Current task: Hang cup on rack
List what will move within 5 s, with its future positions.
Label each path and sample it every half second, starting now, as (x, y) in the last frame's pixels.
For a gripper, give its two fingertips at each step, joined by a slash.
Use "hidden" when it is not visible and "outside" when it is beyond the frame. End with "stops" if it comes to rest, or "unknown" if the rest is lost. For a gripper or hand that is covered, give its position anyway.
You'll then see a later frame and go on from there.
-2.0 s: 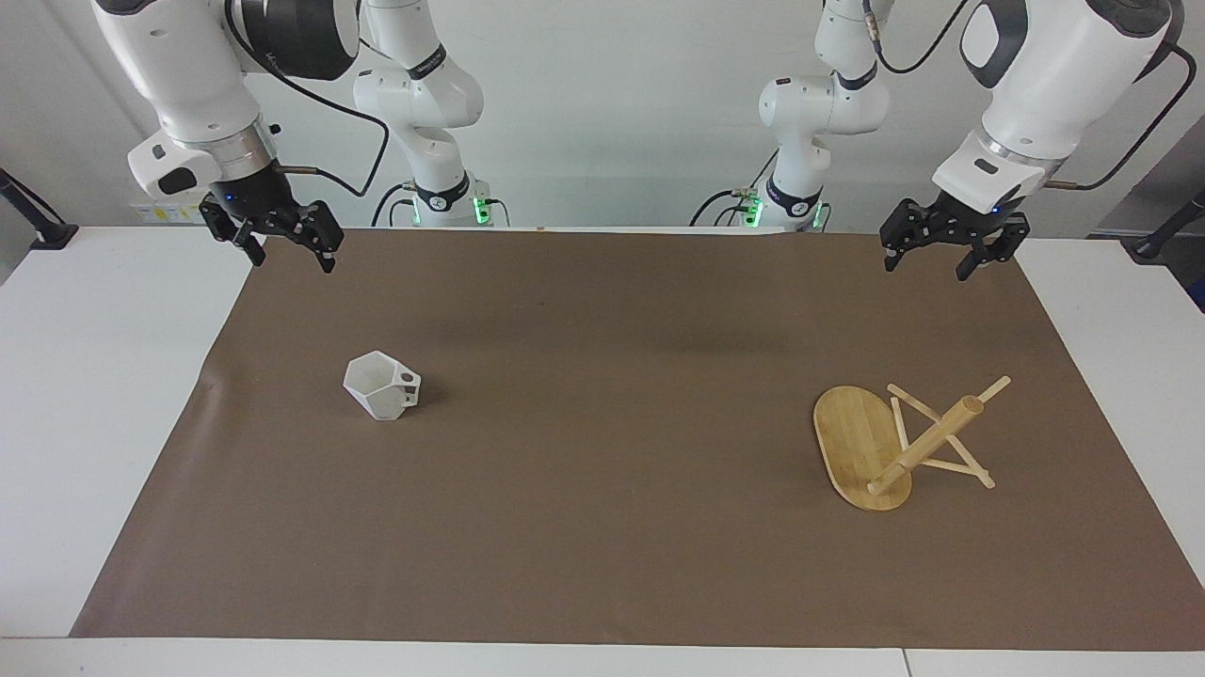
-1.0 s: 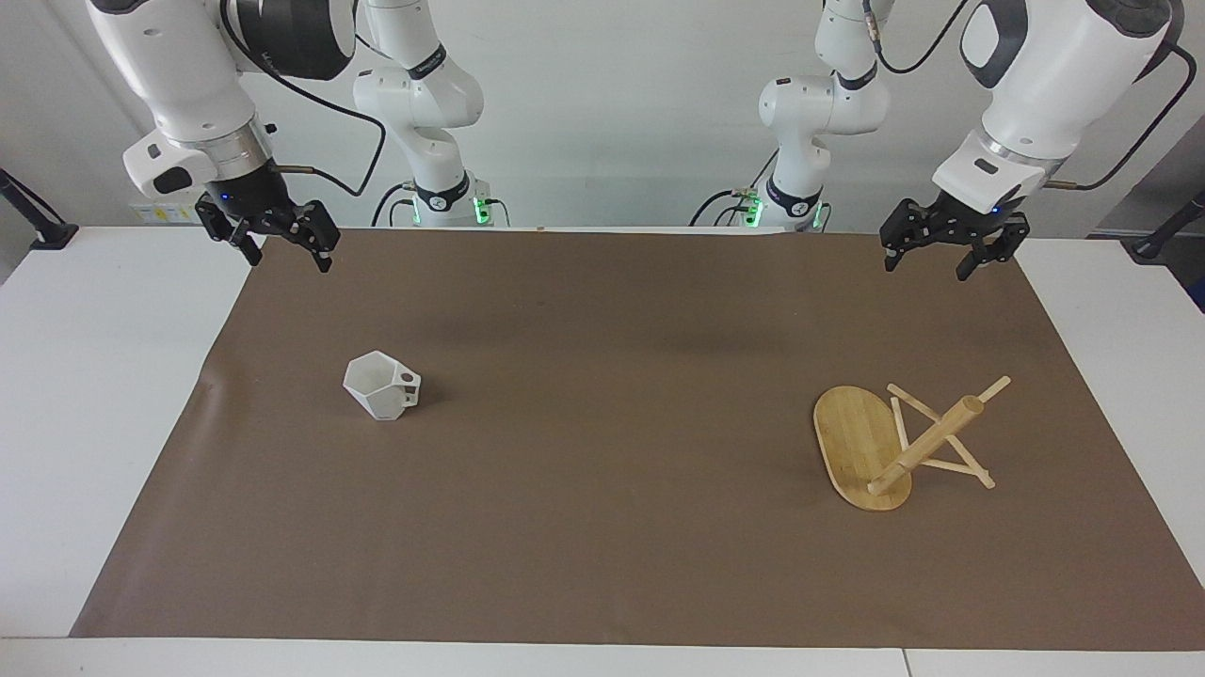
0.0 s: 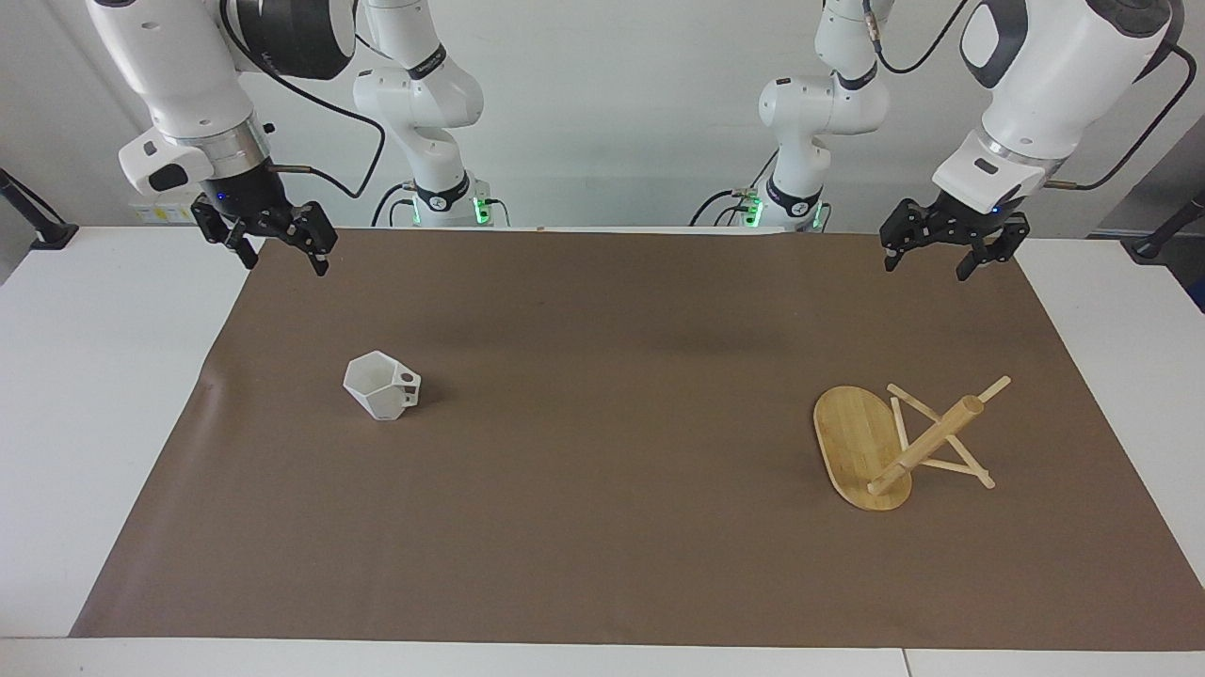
robot's right gripper: (255, 265)/(321, 271) (255, 265)/(321, 271) (255, 265)/(321, 271) (249, 273)/(317, 279) (262, 287)/(328, 292) (277, 331)/(341, 332) (294, 374)/(356, 371) (308, 375)/(367, 371) (310, 379)/(367, 376) stops

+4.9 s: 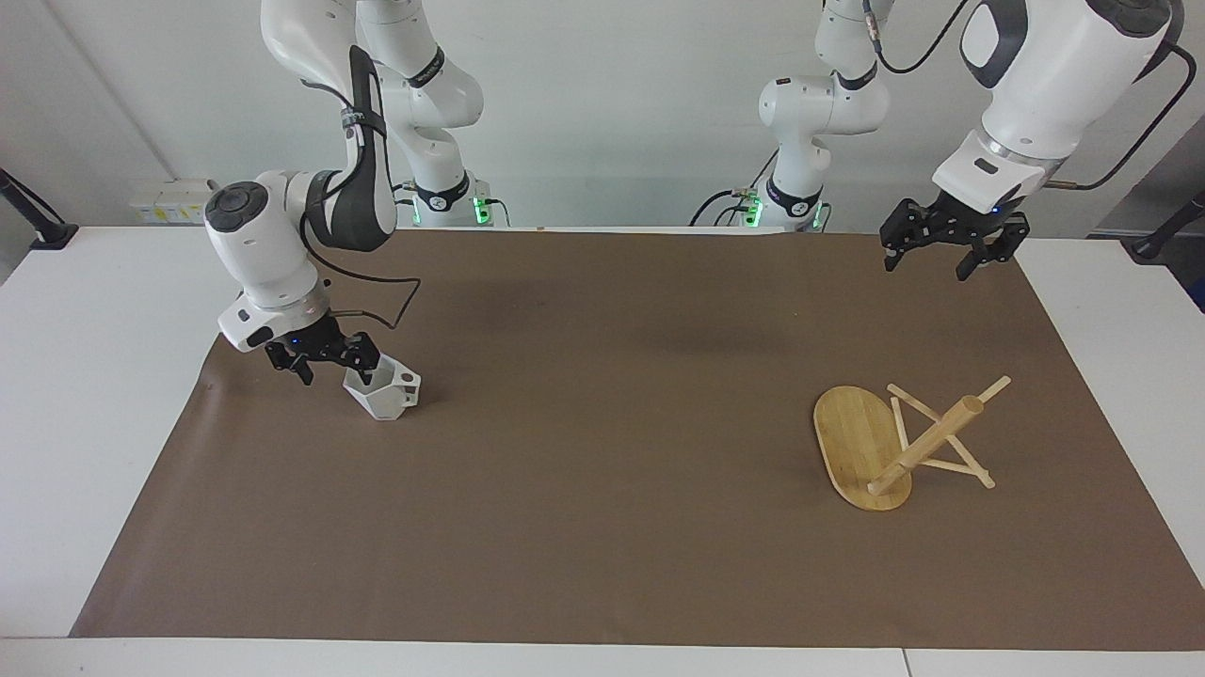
white faceted cup: (382, 385) (382, 385) (382, 385) (382, 385) (377, 385) (377, 385) (372, 390) (365, 387) (360, 374) (355, 354) (340, 321)
robot's right gripper: (317, 380)/(371, 382) (322, 378)/(374, 381) (322, 378)/(374, 381) (335, 382)/(366, 384) (346, 384)/(356, 384) (350, 384)/(352, 384) (348, 386)/(350, 386) (339, 389)/(341, 389) (331, 374)/(334, 374) (323, 343)/(326, 343) (310, 311)/(313, 311)

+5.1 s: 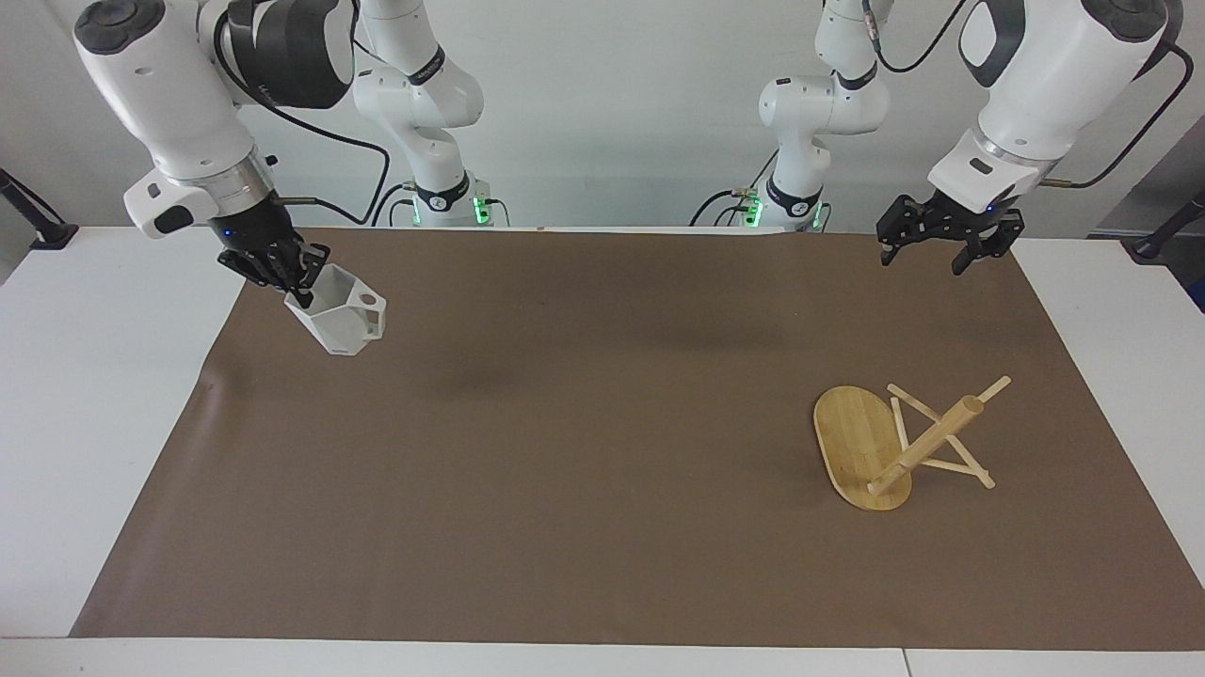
white faceted cup: (335, 310) (330, 291) (330, 289) (343, 284) (406, 278) (473, 270) (557, 258) (618, 250) (659, 245) (688, 238) (699, 231)
robot's left gripper: (887, 262)/(954, 270) (890, 262)/(955, 268) (888, 262)/(953, 268) (886, 263)/(951, 267) (881, 263)/(944, 266) (869, 264)/(930, 262) (838, 267)/(884, 251) (815, 271)/(830, 239) (799, 271)/(785, 223) (765, 282)/(751, 228) (737, 280)/(729, 227)
robot's right gripper: (306, 306)/(309, 307) (297, 284)/(300, 284) (297, 279)/(300, 279) (297, 278)/(300, 278) (377, 273)/(380, 273) (451, 270)/(454, 270) (516, 261)/(519, 260) (579, 255)/(582, 254) (624, 251)/(627, 249) (657, 242)/(660, 241) (672, 235)/(674, 234)

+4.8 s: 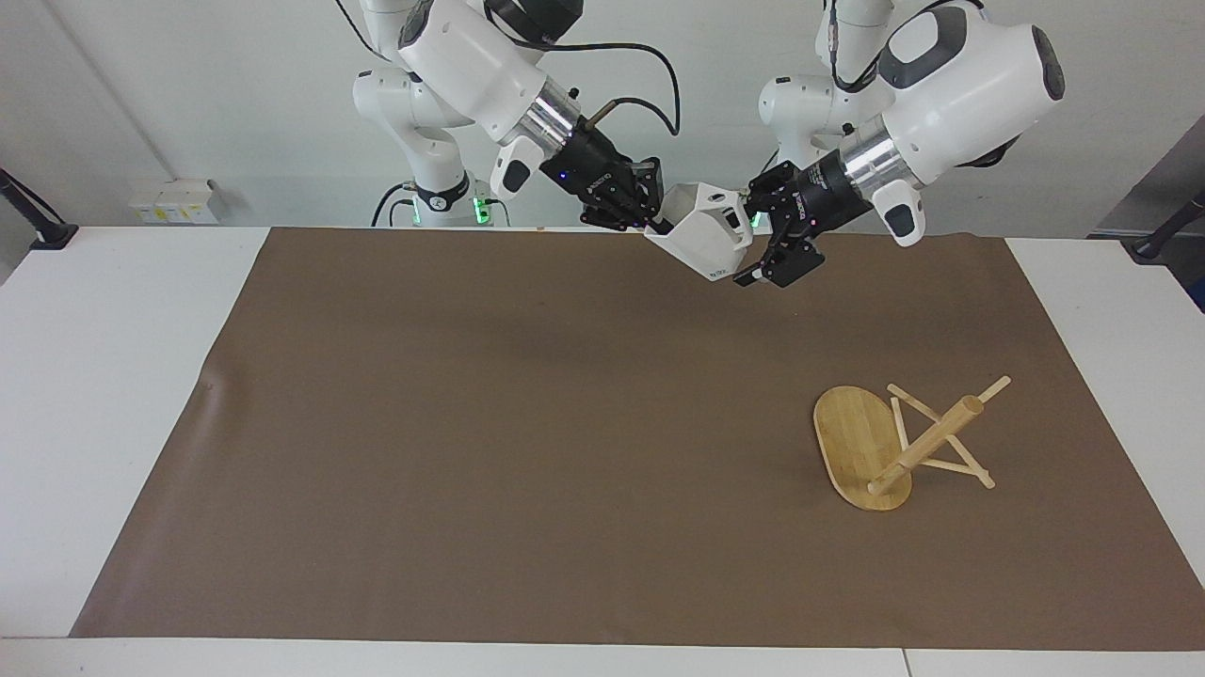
white faceted cup: (699, 231) (700, 231) (701, 231) (702, 231) (703, 231) (712, 234) (731, 250) (760, 289) (788, 335) (807, 375) (840, 393)
robot's left gripper: (744, 282)/(734, 229) (733, 278)/(725, 225) (719, 275)/(714, 222) (718, 274)/(714, 233) (719, 273)/(714, 232) (729, 273)/(722, 231) (751, 289)/(739, 247) (785, 323)/(762, 282) (818, 355)/(785, 318) (839, 385)/(799, 355) (868, 395)/(825, 368)
robot's right gripper: (666, 238)/(669, 237) (672, 236)/(675, 235) (671, 239)/(673, 238) (673, 238)/(675, 236) (673, 237)/(676, 236) (651, 244)/(690, 224) (642, 244)/(693, 218) (631, 253)/(683, 223) (562, 289)/(619, 258) (472, 312)/(532, 283) (380, 315)/(443, 286)

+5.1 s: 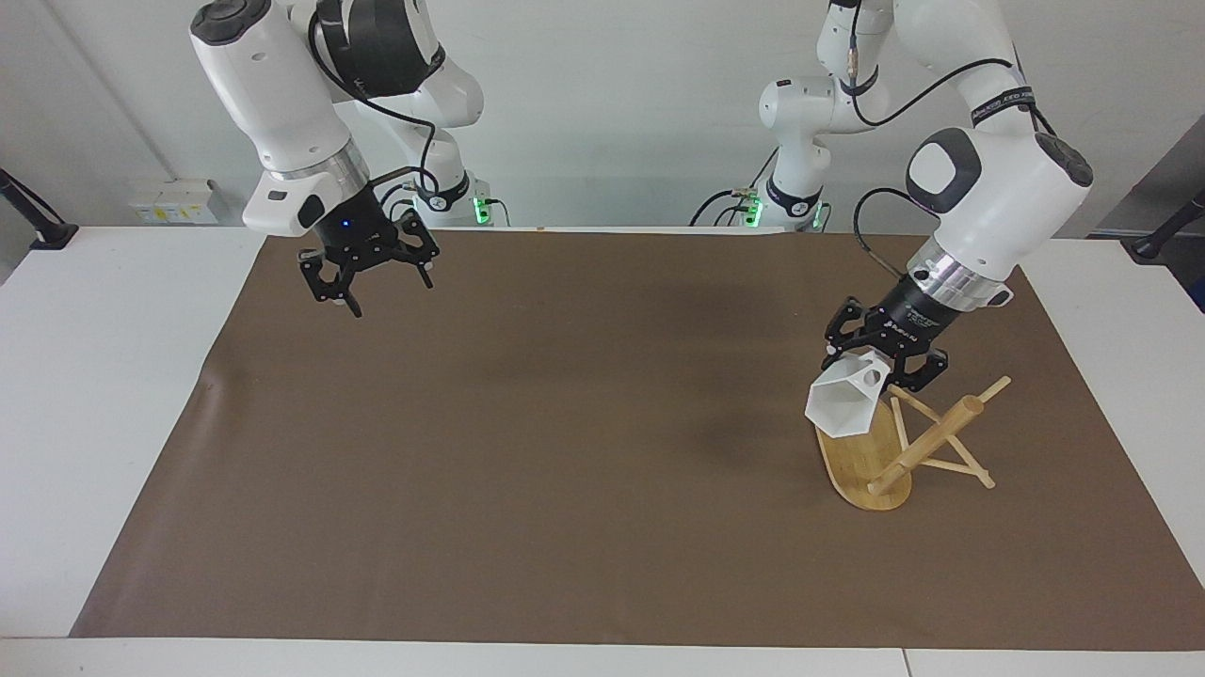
white faceted cup: (847, 395) (853, 405) (857, 409) (878, 412) (890, 414) (897, 418) (901, 418) (901, 422) (899, 431) stops
robot's left gripper: (872, 396)/(829, 370) (873, 404)/(829, 381) (878, 407)/(835, 384) (898, 408)/(853, 387) (902, 409)/(858, 391) (906, 411)/(862, 395) (911, 411)/(868, 396) (911, 411)/(866, 395) (915, 401)/(858, 378) (937, 352)/(882, 313) (931, 327)/(902, 280)
robot's right gripper: (356, 311)/(422, 286) (303, 306)/(374, 287) (285, 299)/(356, 282) (270, 281)/(339, 277) (270, 273)/(335, 279) (242, 278)/(309, 282) stops

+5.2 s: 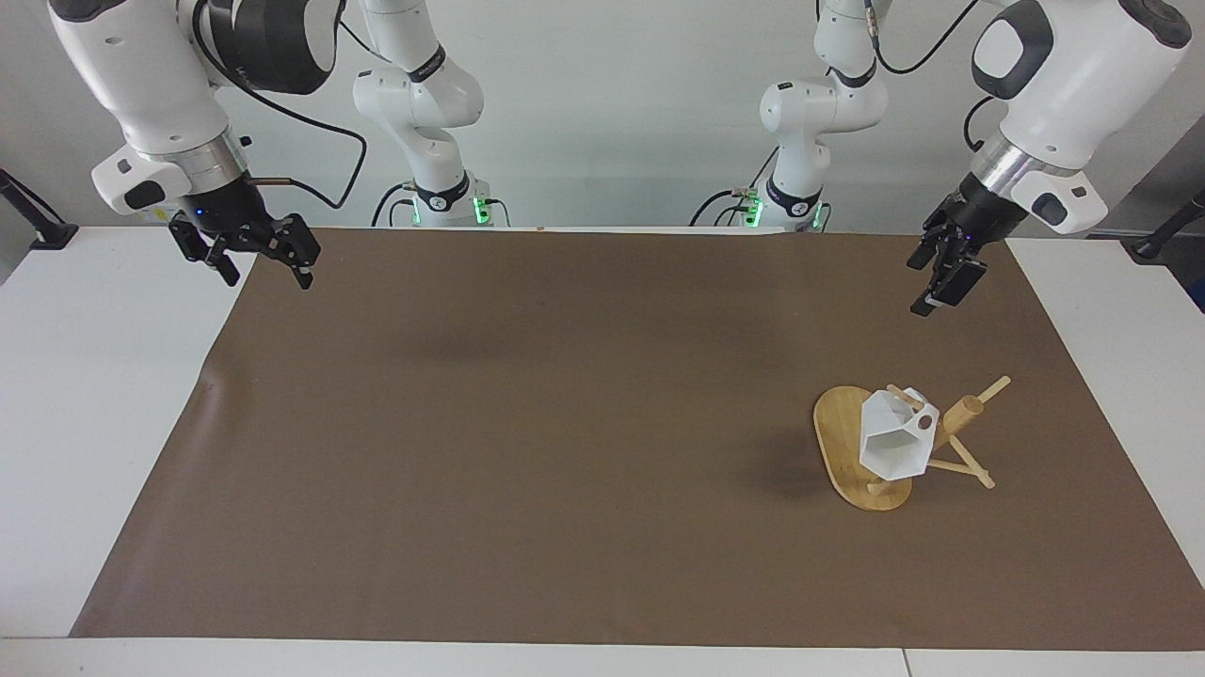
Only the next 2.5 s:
robot's left gripper: (919, 316)/(908, 271) (925, 292)/(955, 262) (917, 268)/(974, 259) (924, 240)/(990, 242) (913, 235)/(980, 239) (916, 234)/(983, 238)

